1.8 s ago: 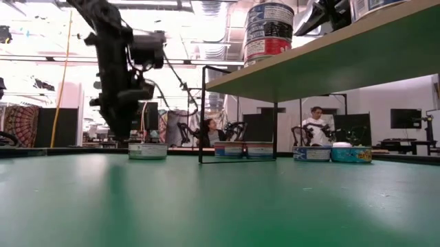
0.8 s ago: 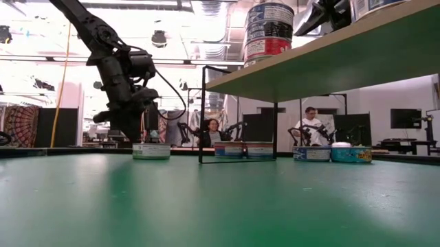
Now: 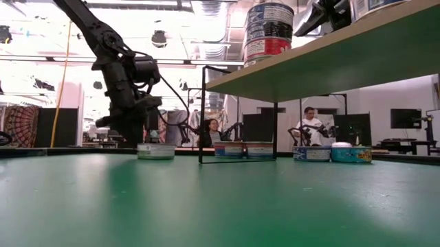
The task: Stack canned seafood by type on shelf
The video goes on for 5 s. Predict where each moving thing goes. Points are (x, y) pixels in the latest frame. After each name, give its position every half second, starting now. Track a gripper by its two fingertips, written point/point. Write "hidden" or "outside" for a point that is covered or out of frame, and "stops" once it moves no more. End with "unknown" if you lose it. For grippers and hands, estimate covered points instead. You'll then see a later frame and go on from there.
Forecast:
green and white can: (156, 152) (161, 152) (166, 152) (166, 152) (157, 144) (152, 140) (159, 140) (177, 140) (185, 140) (188, 102) (210, 37)
robot's left gripper: (135, 148)/(139, 147) (125, 151)/(126, 151) (136, 146)/(142, 143) (148, 141)/(156, 137) (145, 152)/(145, 152) (119, 142)/(119, 142) (141, 115)/(146, 112) (176, 120)/(177, 116) (177, 137)/(176, 135) (178, 110)/(179, 106) (200, 37)/(202, 26)
robot's right gripper: (294, 44)/(303, 59) (294, 44)/(303, 59) (293, 43)/(302, 59) (292, 42)/(301, 57) (292, 41)/(301, 57) (292, 41)/(301, 57) (290, 41)/(299, 57) (285, 50)/(295, 66) (285, 49)/(295, 65) (285, 48)/(294, 64) (282, 16)/(285, 35)

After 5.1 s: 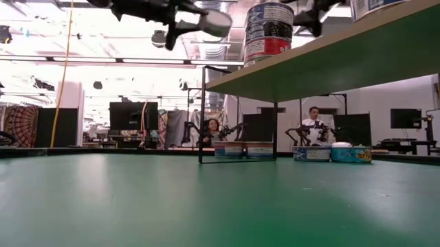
green and white can: (216, 23) (240, 0) hidden hidden hidden hidden hidden hidden hidden hidden hidden
robot's left gripper: (206, 28)/(207, 18) (229, 1)/outside outside outside outside (226, 2)/outside (221, 10)/outside (222, 5)/outside stops
robot's right gripper: (277, 11)/(280, 31) outside/(257, 19) outside/(252, 3) outside outside outside outside outside outside outside outside

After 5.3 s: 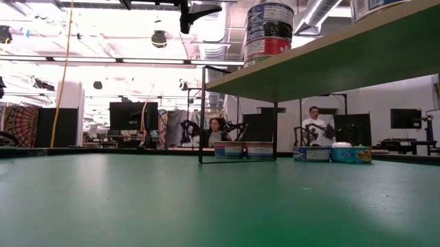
robot's left gripper: (221, 8)/outside (221, 8)/outside (218, 11)/outside (218, 11)/outside (212, 17)/outside (201, 22)/outside (193, 29)/outside (194, 38)/(195, 8) (199, 39)/(203, 12) stops
robot's right gripper: outside outside outside outside outside outside (428, 27)/outside (370, 105)/(391, 114) (349, 130)/(369, 135) (351, 151)/(363, 154) (362, 154)/(362, 154)

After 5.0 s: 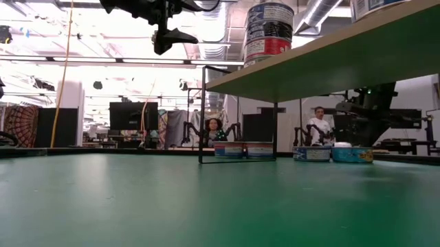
robot's left gripper: (197, 41)/(201, 13) (197, 41)/(200, 13) (196, 41)/(201, 13) (196, 41)/(201, 12) (196, 37)/(199, 7) (196, 37)/(199, 7) (196, 36)/(198, 5) (196, 35)/(198, 5) (196, 34)/(197, 2) stops
robot's right gripper: (362, 154)/(362, 154) (356, 145)/(360, 146) (359, 157)/(363, 157) (364, 159)/(364, 159) (376, 160)/(376, 160) (356, 139)/(360, 140) (360, 153)/(364, 153) (367, 159)/(370, 159) (357, 143)/(361, 143) (363, 152)/(367, 152) (389, 165)/(389, 165)

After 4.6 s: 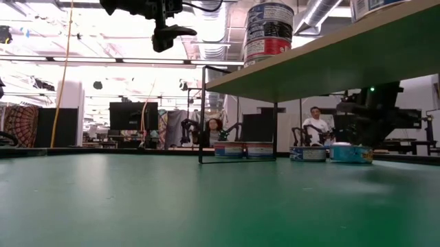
turquoise tuna can: (351, 154) (357, 149) (363, 145) (364, 144) (364, 144) (364, 144) (364, 144) (363, 144) (367, 144) (372, 143) hidden
robot's right gripper: (367, 157)/(370, 157) (390, 166)/(390, 166) (376, 139)/(377, 139) (351, 107)/(356, 109) (368, 128)/(358, 127) (371, 130)/(354, 129) (371, 135)/(352, 136) (361, 137)/(344, 137) (372, 144)/(354, 145) (369, 146)/(357, 146) (366, 104)/(360, 110)

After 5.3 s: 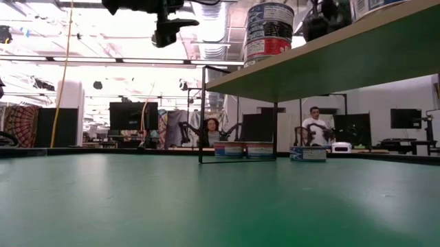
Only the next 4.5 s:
turquoise tuna can: hidden (311, 7) (274, 2) (268, 1) (267, 2) (269, 3) (272, 3) (268, 1) (264, 1) (262, 1)
robot's left gripper: (198, 22)/outside (210, 15)/outside (211, 15)/outside (216, 12)/outside (229, 12)/outside (232, 2)/outside outside (229, 11)/outside stops
robot's right gripper: (333, 67)/(331, 77) (301, 12)/(300, 27) outside/(270, 3) outside/(267, 14) outside/(266, 15) (265, 3)/(269, 23) (261, 8)/(266, 30) (254, 11)/(258, 27) (250, 9)/(254, 26) (246, 15)/(251, 33)

